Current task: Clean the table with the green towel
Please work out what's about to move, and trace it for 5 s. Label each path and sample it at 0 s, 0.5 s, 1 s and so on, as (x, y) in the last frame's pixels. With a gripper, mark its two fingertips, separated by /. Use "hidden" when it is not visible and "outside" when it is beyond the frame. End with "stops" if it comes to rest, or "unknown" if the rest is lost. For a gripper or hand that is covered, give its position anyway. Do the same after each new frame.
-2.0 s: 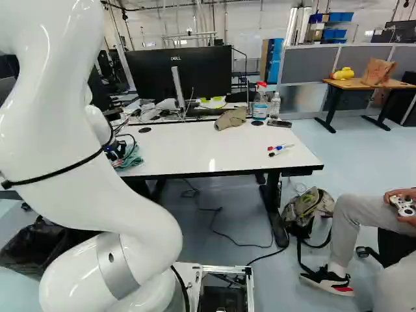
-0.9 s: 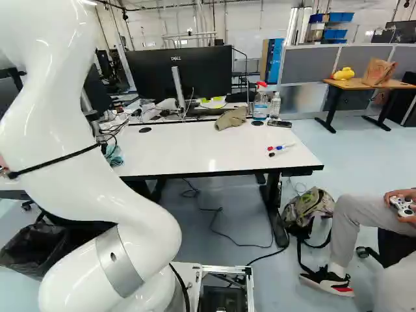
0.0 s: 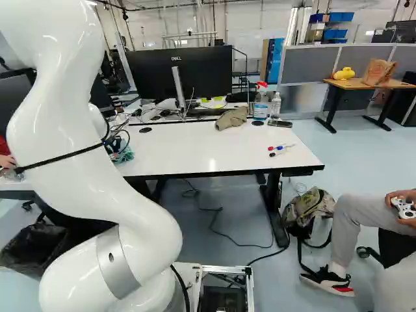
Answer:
green towel: (118, 153) (126, 153) (133, 155) (136, 156) (137, 154) (144, 153) (145, 151) (138, 144) (127, 140) (115, 142) (104, 146)
robot's right gripper: (118, 155)/(121, 154) (127, 155)/(129, 154) (133, 158)/(136, 157) (134, 154)/(136, 154) (136, 149)/(139, 148) (146, 149)/(148, 148) (146, 147)/(148, 146) (137, 138)/(139, 138) (126, 134)/(128, 134) (114, 137)/(117, 136) (101, 141)/(104, 140)

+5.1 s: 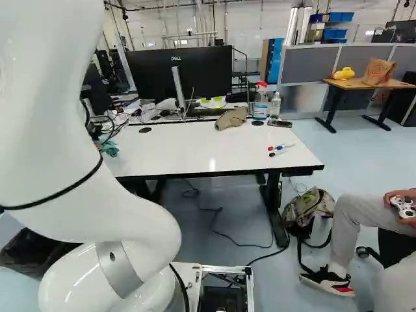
green towel: (102, 146) (96, 148) (96, 148) (99, 153) (101, 157) (102, 159) (103, 160) (104, 161) stops
robot's right gripper: (98, 142)/(101, 141) (91, 143)/(94, 142) (91, 144)/(95, 143) (95, 150)/(98, 149) (98, 155)/(101, 154) (98, 155)/(101, 154) (99, 157)/(102, 156) (101, 161)/(104, 159) (103, 164)/(106, 163) stops

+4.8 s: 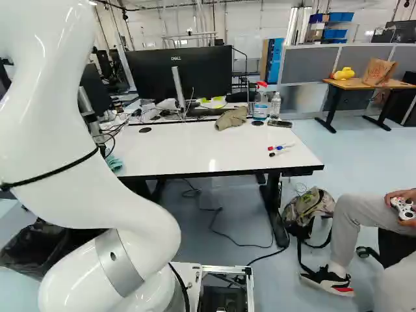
green towel: (106, 162) (106, 162) (107, 161) (107, 158) (108, 155) (114, 153) (119, 152) (125, 151) (116, 151) (109, 151) (101, 151)
robot's right gripper: (104, 167)/(107, 166) (104, 167)/(107, 166) (105, 168)/(108, 167) (107, 163)/(110, 162) (107, 158)/(110, 157) (116, 152)/(119, 152) (126, 150)/(128, 149) (126, 153)/(128, 152) (116, 155)/(118, 154) (105, 157)/(107, 156) (95, 158)/(98, 157)

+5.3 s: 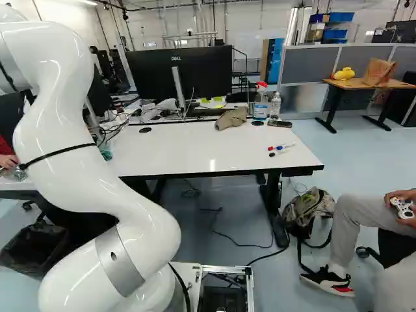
green towel: (96, 151) (105, 150) (117, 148) (125, 148) (133, 148) (129, 153) (124, 157) (125, 156) (131, 152) (136, 148) (143, 146)
robot's right gripper: (97, 155)/(99, 154) (107, 152)/(110, 151) (118, 149)/(121, 148) (128, 148)/(130, 147) (133, 150)/(136, 149) (127, 155)/(130, 154) (120, 161)/(122, 160) (117, 158)/(120, 157) (121, 150)/(124, 149) (132, 144)/(134, 143) (144, 141)/(146, 141)

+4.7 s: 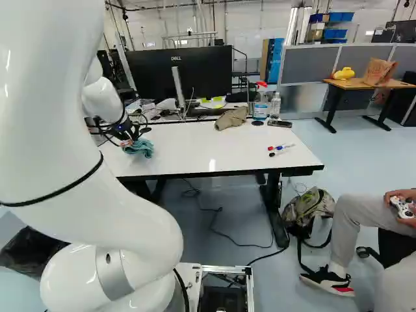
green towel: (138, 147) (145, 145) (147, 145) (148, 142) (155, 142) (165, 142) (175, 143) (183, 146) (185, 157) stops
robot's right gripper: (137, 143)/(139, 142) (146, 141)/(148, 140) (146, 141)/(148, 140) (146, 138)/(149, 137) (154, 136)/(156, 136) (164, 136)/(167, 136) (174, 136)/(177, 136) (183, 136)/(185, 136) (173, 136)/(193, 135) (169, 135)/(197, 134) (170, 135)/(198, 134)

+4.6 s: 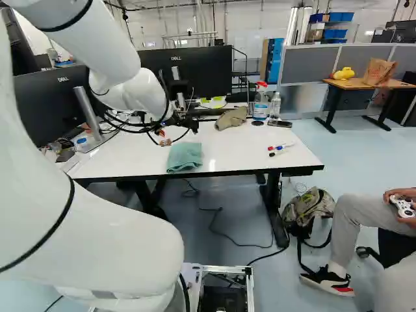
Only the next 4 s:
robot's right gripper: (169, 135)/(197, 134) (170, 135)/(198, 134) (171, 136)/(199, 135) (172, 138)/(200, 137) (175, 141)/(202, 140) (176, 144)/(204, 144) (177, 147)/(205, 147) stops

